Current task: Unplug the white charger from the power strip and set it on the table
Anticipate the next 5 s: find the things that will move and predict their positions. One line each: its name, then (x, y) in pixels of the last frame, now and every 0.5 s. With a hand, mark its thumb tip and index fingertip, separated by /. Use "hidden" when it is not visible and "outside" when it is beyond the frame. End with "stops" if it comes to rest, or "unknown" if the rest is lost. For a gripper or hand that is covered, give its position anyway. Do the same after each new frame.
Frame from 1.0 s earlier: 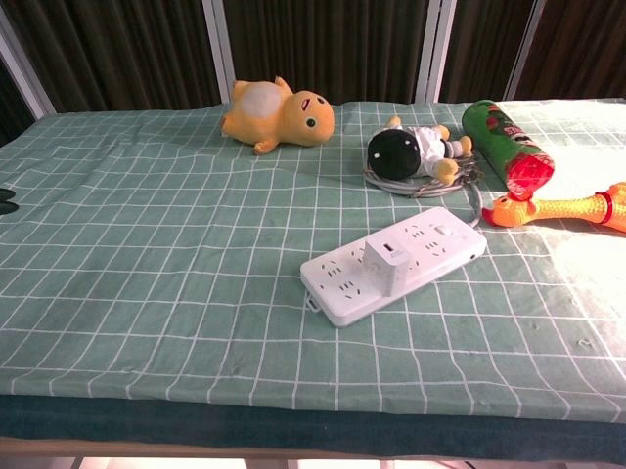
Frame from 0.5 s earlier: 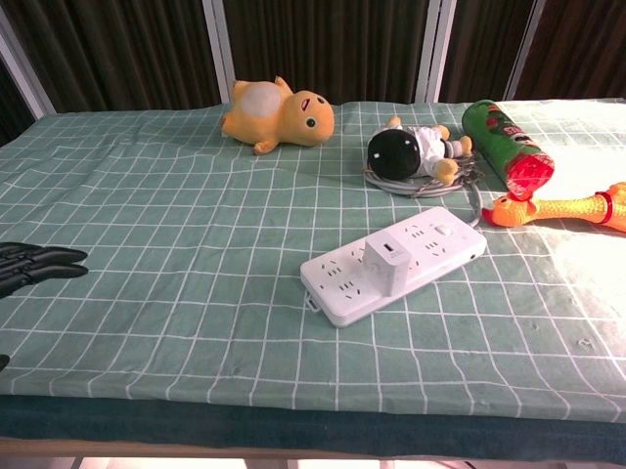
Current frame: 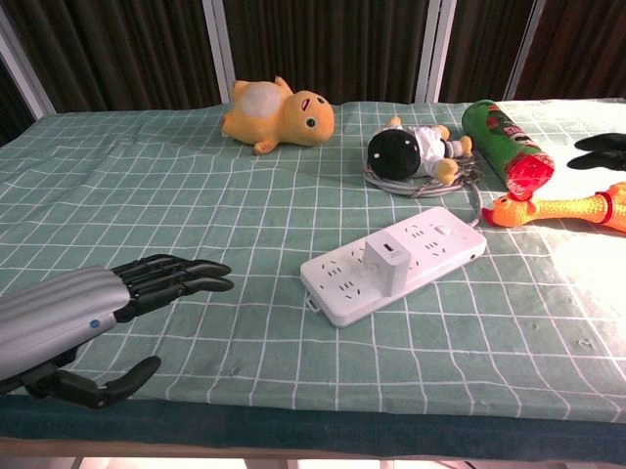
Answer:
white charger: (386, 263) (386, 263) (386, 263) (386, 263) (388, 261) (392, 262) (394, 263) (394, 263) (400, 259) (404, 257) (408, 250)
white power strip: (394, 265) (394, 265) (394, 265) (394, 265) (396, 263) (400, 264) (401, 265) (401, 265) (403, 262) stops
left robot hand: (158, 361)/(234, 285) (246, 321)/(314, 273) (261, 300)/(318, 254) (286, 299)/(338, 255) (290, 312)/(342, 267) (292, 315)/(346, 269) (291, 316)/(347, 271) stops
right robot hand: (624, 269)/(567, 164) (496, 308)/(407, 200) (464, 316)/(380, 214) (440, 329)/(361, 227) (416, 329)/(342, 227) (384, 326)/(321, 234) (394, 306)/(337, 228) (390, 300)/(366, 265) (398, 295)/(371, 262) (402, 292)/(375, 260) (403, 287)/(379, 252)

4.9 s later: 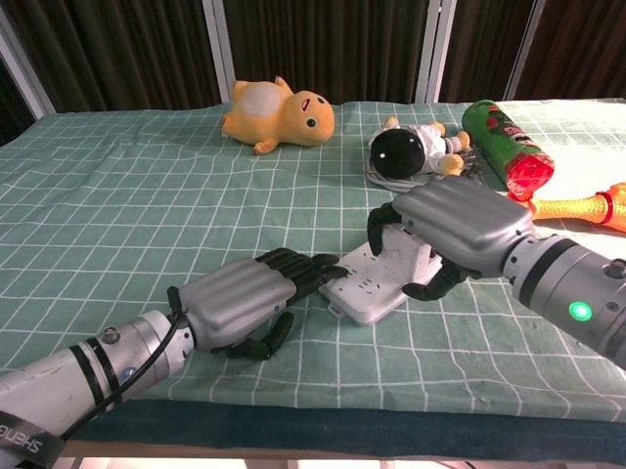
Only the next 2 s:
white charger: (406, 252) (418, 241) (524, 240) (614, 283) (565, 300)
left robot hand: (291, 314)/(349, 273) (292, 314)/(351, 273) (285, 314)/(342, 272) (298, 288)/(352, 247) (281, 284)/(339, 237)
right robot hand: (402, 289)/(377, 254) (407, 280)/(390, 246) (518, 278)/(495, 246) (615, 312)/(583, 287) (624, 318)/(528, 223)

